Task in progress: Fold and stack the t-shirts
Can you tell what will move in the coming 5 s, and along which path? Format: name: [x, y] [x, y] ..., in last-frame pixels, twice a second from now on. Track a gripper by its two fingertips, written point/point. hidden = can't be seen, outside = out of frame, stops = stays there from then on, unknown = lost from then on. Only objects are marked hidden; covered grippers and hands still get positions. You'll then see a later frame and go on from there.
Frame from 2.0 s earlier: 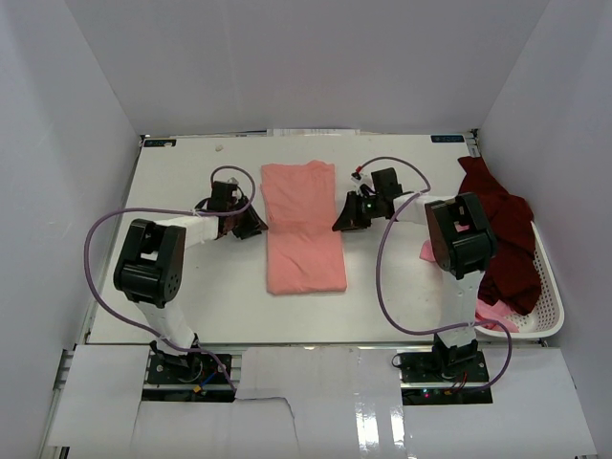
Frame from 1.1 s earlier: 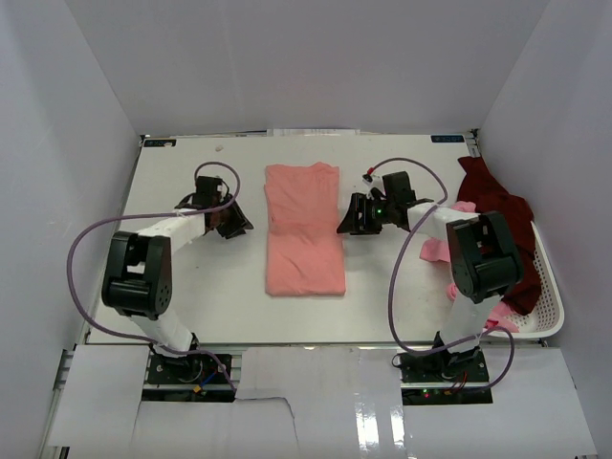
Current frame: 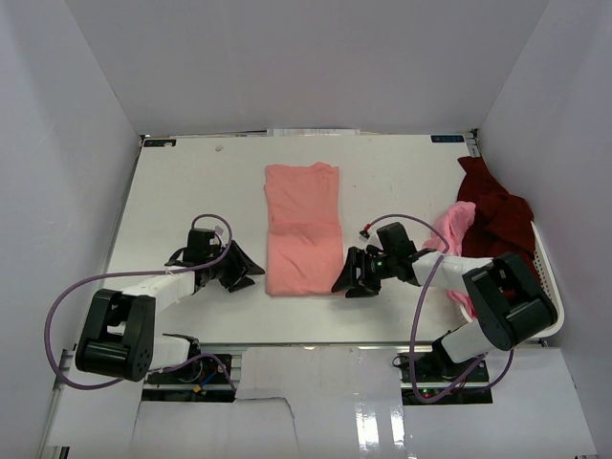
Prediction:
robot's left gripper: [254, 281]/[264, 271] [258, 285]/[267, 275] [261, 287]/[271, 277] [262, 291]/[273, 281] [268, 282]/[274, 276] [267, 287]/[275, 279] [274, 285]/[274, 285] [275, 289]/[275, 289] [269, 298]/[281, 288] [268, 305]/[279, 295] [275, 303]/[283, 294]

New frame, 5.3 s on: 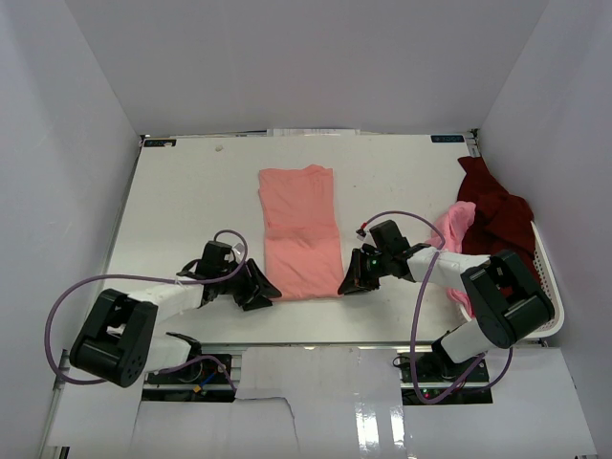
salmon pink t-shirt: [300, 234] [300, 234] [300, 234] [300, 234] [300, 243] [299, 243] [298, 230] [295, 217] [294, 209] [294, 201] [297, 192]
robot's left gripper: [270, 303]/[279, 294] [269, 302]/[277, 294] [267, 297]/[271, 293] [272, 293]/[272, 293] [266, 305]/[266, 305] [268, 293]/[268, 293] [260, 267]/[260, 267] [259, 228]/[259, 228] [259, 196]/[259, 196] [263, 171]/[263, 171] [267, 158]/[267, 158]
robot's right gripper: [339, 292]/[339, 292] [338, 291]/[338, 291] [338, 292]/[338, 292] [338, 292]/[338, 292] [337, 302]/[337, 302] [336, 299]/[336, 299] [327, 273]/[327, 273] [321, 243]/[321, 243] [324, 213]/[324, 213] [325, 199]/[325, 199] [327, 184]/[327, 184]

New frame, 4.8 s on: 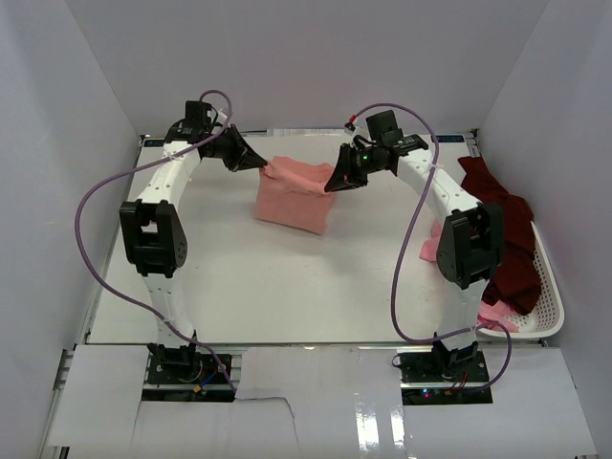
salmon pink t-shirt: [295, 195] [297, 189] [297, 186] [298, 181] [299, 178] [301, 197] [302, 240] [301, 260] [292, 252] [283, 245] [283, 245]
robot's left gripper: [265, 163]/[265, 163] [269, 149]/[269, 149] [273, 151]/[273, 151] [275, 160]/[275, 160] [281, 157]/[281, 157] [279, 185]/[279, 185] [279, 234]/[279, 234] [275, 227]/[275, 227] [265, 224]/[265, 224] [251, 219]/[252, 219] [237, 231]/[253, 216]
robot's right gripper: [326, 190]/[326, 190] [330, 174]/[330, 174] [331, 173]/[331, 173] [330, 167]/[330, 167] [332, 172]/[332, 172] [329, 183]/[329, 183] [335, 238]/[335, 238] [336, 239]/[336, 239] [327, 222]/[330, 222] [319, 209]/[326, 211] [307, 225]/[314, 225]

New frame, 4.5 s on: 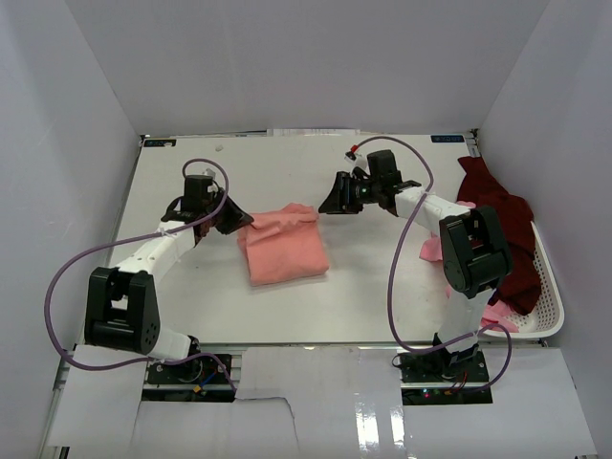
salmon pink t-shirt: [283, 245] [283, 245] [283, 245] [283, 245] [287, 251] [297, 258] [303, 263] stops
robot's left gripper: [252, 219]/[252, 219] [237, 231]/[253, 216] [252, 222]/[266, 212] [255, 219]/[266, 211] [234, 235]/[248, 225] [236, 256]/[250, 246] [245, 249]/[258, 238] [257, 234]/[270, 223] [265, 235]/[275, 226] [266, 241]/[276, 233] [268, 235]/[278, 227]
robot's right gripper: [319, 210]/[326, 211] [308, 223]/[314, 223] [299, 247]/[302, 248] [297, 250]/[297, 250] [302, 259]/[302, 259] [314, 270]/[314, 270] [316, 270]/[323, 270] [317, 233]/[328, 232] [329, 233]/[341, 233] [336, 235]/[338, 235] [334, 232]/[334, 232]

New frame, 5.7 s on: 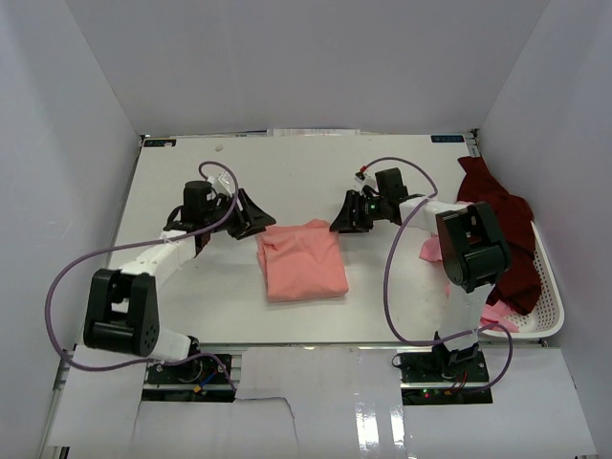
robot's left gripper: [266, 228]/[276, 221] [300, 273]/[300, 273] [301, 281]/[301, 281] [293, 291]/[293, 291] [296, 290]/[296, 290] [297, 289]/[297, 289] [297, 289]/[297, 289] [298, 289]/[298, 289] [298, 289]/[298, 289] [298, 289]/[298, 289] [290, 287]/[290, 287]
robot's right gripper: [331, 228]/[338, 230] [331, 226]/[331, 226] [309, 252]/[309, 252] [290, 258]/[290, 258] [281, 261]/[281, 261] [266, 238]/[266, 238] [274, 222]/[274, 222] [293, 205]/[300, 203] [302, 221]/[303, 221] [317, 233]/[317, 233] [333, 243]/[333, 243]

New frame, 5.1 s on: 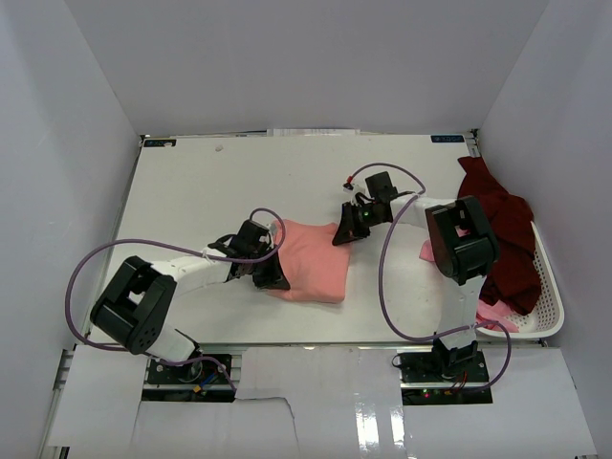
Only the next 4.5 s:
robot's left gripper: [289, 287]/[289, 287] [288, 287]/[288, 287] [286, 289]/[286, 289] [288, 290]/[288, 290] [290, 290]/[290, 290] [291, 290]/[291, 290] [291, 290]/[291, 290] [291, 290]/[291, 290] [299, 254]/[299, 254] [318, 245]/[318, 245]
robot's right gripper: [333, 243]/[333, 243] [323, 218]/[324, 218] [294, 233]/[294, 233] [279, 237]/[279, 237] [276, 241]/[276, 241] [271, 239]/[271, 239] [257, 213]/[257, 213] [302, 225]/[302, 225] [333, 251]/[350, 249] [343, 294]/[356, 294]

